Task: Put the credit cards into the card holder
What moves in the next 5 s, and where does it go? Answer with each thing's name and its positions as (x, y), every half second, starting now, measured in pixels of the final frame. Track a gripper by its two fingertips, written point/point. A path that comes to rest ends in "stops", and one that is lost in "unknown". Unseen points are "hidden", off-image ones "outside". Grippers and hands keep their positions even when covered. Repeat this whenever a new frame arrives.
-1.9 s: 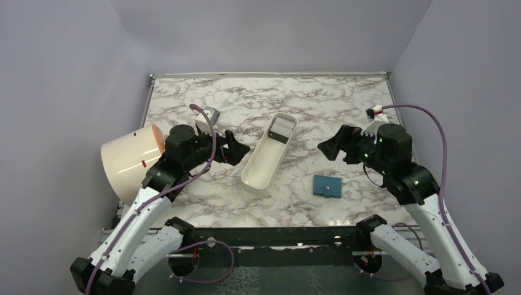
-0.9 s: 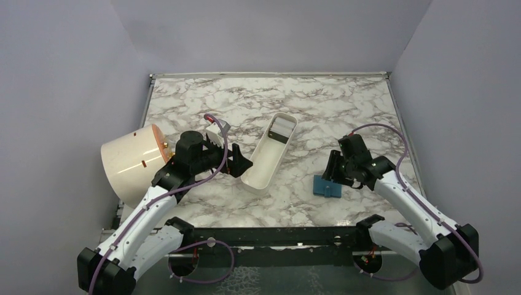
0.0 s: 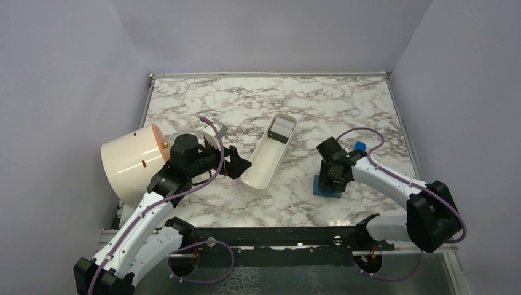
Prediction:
blue card holder: (327, 187) (321, 184) (303, 176) (283, 168) (272, 178) (276, 193) (280, 205) (283, 201) (289, 200) (294, 202) (299, 205)
robot's left gripper: (234, 152)/(251, 162) (232, 152)/(249, 162) (240, 160)/(253, 167) (254, 163)/(263, 168) (259, 166)/(266, 170) (258, 169)/(266, 172) (258, 177)/(265, 180) (269, 188)/(276, 191) (281, 203)/(288, 207) (290, 209)/(295, 214) (293, 212)/(298, 216)
robot's right gripper: (322, 189)/(332, 191) (322, 189)/(324, 189) (306, 179)/(307, 179) (287, 174)/(288, 173) (277, 183)/(278, 182) (274, 182)/(275, 181) (282, 195)/(283, 194) (289, 191)/(290, 191) (295, 191)/(296, 190) (302, 196)/(308, 200) (309, 199)/(315, 205)

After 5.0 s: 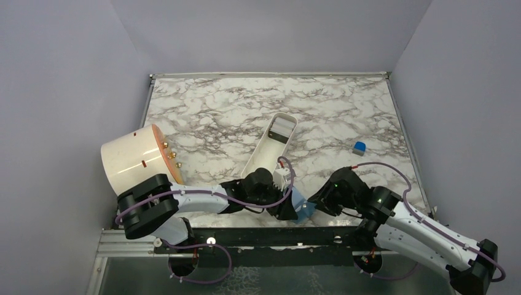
blue card holder: (300, 205) (298, 206) (294, 203) (284, 196) (277, 196) (275, 201) (274, 200) (276, 201) (275, 202) (274, 204) (274, 208)
robot's left gripper: (292, 212)/(298, 217) (292, 212)/(298, 217) (282, 203)/(289, 207) (267, 192)/(274, 194) (259, 189)/(269, 192) (258, 190)/(269, 195) (258, 197)/(264, 199) (264, 199)/(264, 199) (264, 201)/(264, 201) (263, 201)/(264, 201) (260, 205)/(261, 205)
robot's right gripper: (310, 200)/(316, 206) (313, 207)/(318, 211) (309, 199)/(310, 199) (299, 190)/(299, 191) (292, 186)/(293, 186) (289, 193)/(290, 193) (290, 192)/(291, 191) (292, 191)/(297, 190) (291, 188)/(299, 188) (276, 201)/(280, 201) (279, 206)/(282, 206)

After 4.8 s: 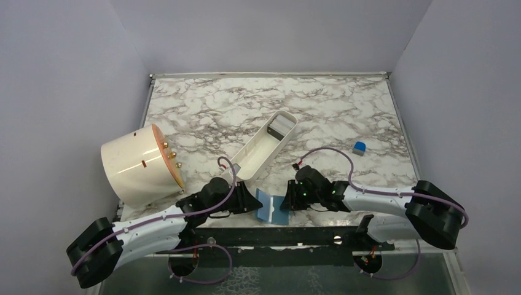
robot's right gripper: (281, 207)/(284, 207) (280, 206)/(282, 206) (279, 205)/(282, 205) (271, 202)/(274, 202) (274, 206)/(277, 206) (275, 207)/(278, 207) (273, 206)/(276, 206) (268, 202)/(277, 203) stops

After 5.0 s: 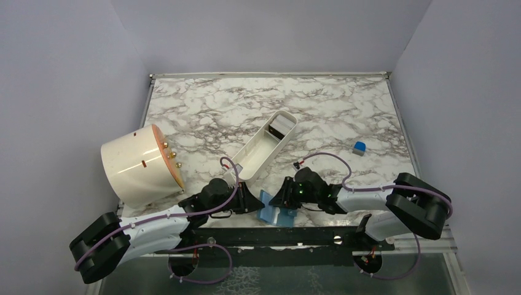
robot's right gripper: (270, 203)/(274, 204) (273, 205)/(274, 205) (268, 203)/(272, 204) (264, 206)/(275, 207) (261, 209)/(270, 209) (263, 209)/(269, 210) (271, 207)/(278, 207) (284, 204)/(292, 205) (273, 201)/(280, 201) (267, 208)/(272, 207) (267, 203)/(273, 201)

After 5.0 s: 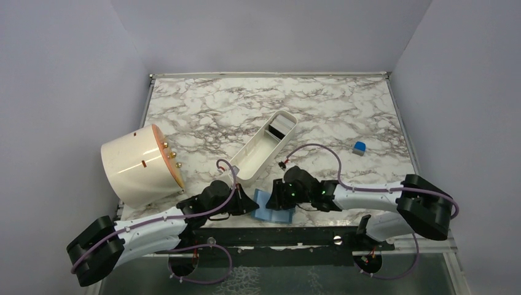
robot's right gripper: (267, 205)/(272, 204) (253, 152)/(267, 145) (262, 137)/(277, 125) (270, 136)/(281, 125) (276, 129)/(279, 125) (276, 127)/(277, 126) (276, 127)/(276, 126) (275, 127)/(279, 123) (273, 131)/(281, 122) (275, 126)/(279, 122) (276, 125)/(278, 122)

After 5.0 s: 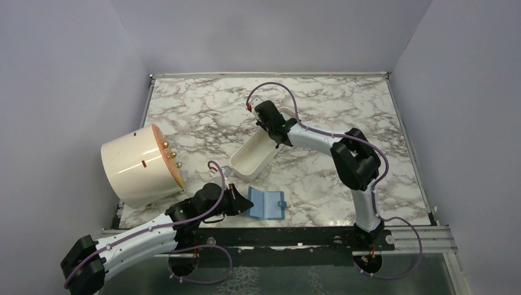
black credit card: hidden hidden hidden hidden hidden (276, 150) (274, 190) (275, 197) (276, 203) (279, 202) (278, 196)
robot's left gripper: (252, 203)/(252, 203) (252, 203)/(252, 203) (252, 203)/(252, 203) (251, 203)/(251, 203) (249, 201)/(249, 201) (250, 200)/(251, 200) (243, 200)/(250, 199) (250, 199)/(254, 198) (250, 203)/(250, 203) (248, 200)/(252, 200) (258, 196)/(265, 195)
robot's right gripper: (276, 125)/(278, 122) (277, 122)/(278, 120) (276, 121)/(277, 120) (276, 119)/(277, 119) (275, 115)/(276, 114) (276, 144)/(277, 143) (269, 195)/(270, 195) (267, 198)/(268, 198) (280, 198)/(281, 198) (279, 194)/(280, 194) (280, 188)/(281, 188)

